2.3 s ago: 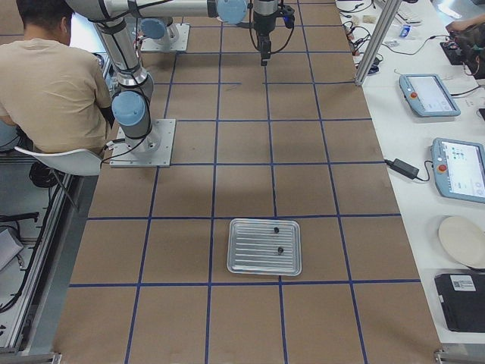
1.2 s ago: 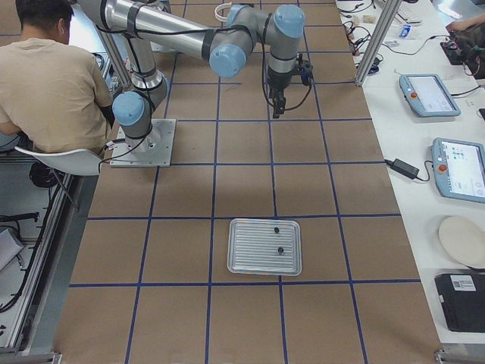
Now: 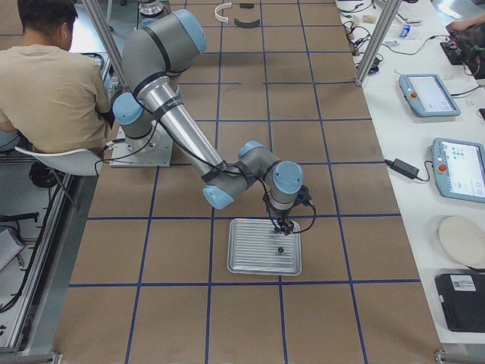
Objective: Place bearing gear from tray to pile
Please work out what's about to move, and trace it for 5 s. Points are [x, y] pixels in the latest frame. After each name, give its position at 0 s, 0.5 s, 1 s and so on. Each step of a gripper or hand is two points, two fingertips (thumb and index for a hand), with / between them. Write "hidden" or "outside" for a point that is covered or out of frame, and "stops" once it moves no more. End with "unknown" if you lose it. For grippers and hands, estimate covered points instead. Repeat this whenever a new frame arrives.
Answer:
small black bearing gear: [277, 229] hidden hidden hidden hidden hidden hidden hidden hidden [277, 83] [266, 78]
hand on the left: outside outside outside [57, 65]/[61, 59] [28, 24]/[35, 23] [20, 13]/[29, 13] [23, 16]/[34, 18] [22, 18]/[33, 21] [19, 20]/[30, 23] [17, 21]/[27, 24] [22, 20]/[32, 23]
hand on the right: outside [92, 42]/[95, 35] [79, 44]/[83, 37] [61, 47]/[66, 39] [55, 52]/[60, 45] [55, 55]/[60, 49] [57, 58]/[63, 53] [57, 60]/[63, 55] stops
robot's right gripper: [270, 211]/[282, 231] [268, 220]/[281, 239] [269, 222]/[281, 239] [270, 224]/[280, 239] [272, 224]/[281, 238] [275, 227]/[280, 235] [283, 225]/[286, 230] [302, 178]/[305, 183] [299, 114]/[301, 118] [272, 78]/[272, 81] [251, 70]/[251, 73]

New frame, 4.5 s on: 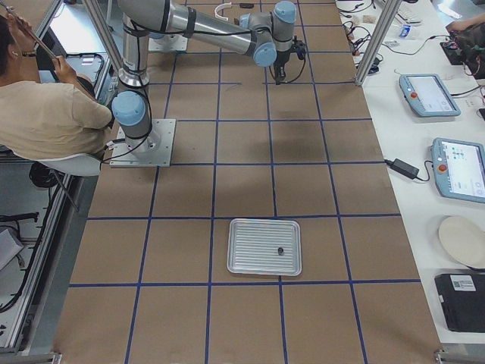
small black bearing gear: [277, 83] [267, 78] [256, 74] [249, 71] hidden [249, 71] [249, 71] [250, 71] [251, 71] [252, 70] [255, 45]
hand on the left: [17, 21]/[27, 24] [21, 20]/[31, 23] [26, 19]/[36, 21] [32, 19]/[40, 21] [36, 23]/[45, 24] [41, 24]/[50, 25] [43, 26]/[52, 27] stops
hand on the right: [55, 62]/[60, 57] [57, 62]/[62, 57] [60, 62]/[63, 57] [63, 63]/[66, 58] [67, 66]/[69, 62] [69, 68]/[72, 63] [71, 70]/[73, 64] [70, 72]/[73, 65] [68, 73]/[72, 66] stops
robot's left gripper: outside outside outside outside [264, 5]/[265, 14] [258, 47]/[260, 57] [249, 63]/[251, 73] [248, 66]/[249, 75] [247, 72]/[247, 76] [251, 68]/[251, 71] [257, 40]/[257, 43]
robot's right gripper: [273, 78]/[274, 82] [251, 70]/[252, 73] [247, 66]/[248, 70] [261, 69]/[263, 82] [278, 102]/[282, 117] [281, 159]/[285, 179] [282, 208]/[287, 231] [278, 229]/[283, 253] [277, 237]/[281, 258] [278, 241]/[282, 259] [279, 245]/[281, 255]

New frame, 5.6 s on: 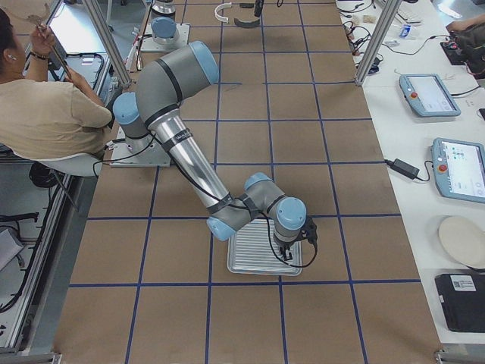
small black bearing gear: hidden hidden hidden [273, 110] hidden hidden hidden [256, 75] hidden hidden hidden
hand on the right: [65, 74]/[68, 68] [65, 74]/[68, 68] [64, 74]/[67, 68] [63, 73]/[66, 68] [65, 61]/[68, 54] [66, 49]/[70, 41] [78, 70]/[83, 63] [92, 97]/[98, 93] [89, 95]/[95, 92] [84, 92]/[90, 89] [84, 93]/[89, 90]
robot's left gripper: [254, 15]/[254, 18] [251, 10]/[251, 12] [249, 11]/[248, 13] [250, 6]/[248, 13] [254, 4]/[252, 12] [262, 2]/[262, 11] [264, 11]/[265, 21] [264, 26]/[266, 36] [260, 58]/[262, 69] [255, 69]/[256, 80] [256, 72]/[257, 78]
robot's right gripper: [280, 245]/[282, 252] [289, 227]/[291, 234] [292, 162]/[293, 168] [273, 107]/[273, 112] [261, 80]/[260, 84] [255, 73]/[255, 77] [259, 68]/[257, 76] [270, 69]/[270, 83] [276, 67]/[278, 82] [263, 53]/[267, 67] [263, 60]/[266, 74]

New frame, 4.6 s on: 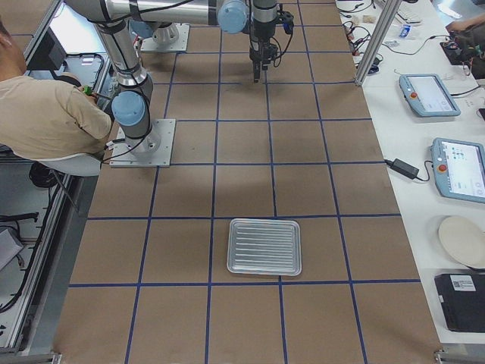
robot's left gripper: [255, 70]/[255, 80] [257, 73]/[257, 77] [264, 61]/[264, 64] [262, 28]/[262, 32] [254, 12]/[253, 14] [251, 10]/[250, 12] [250, 9]/[249, 13] outside/[254, 7] outside outside outside

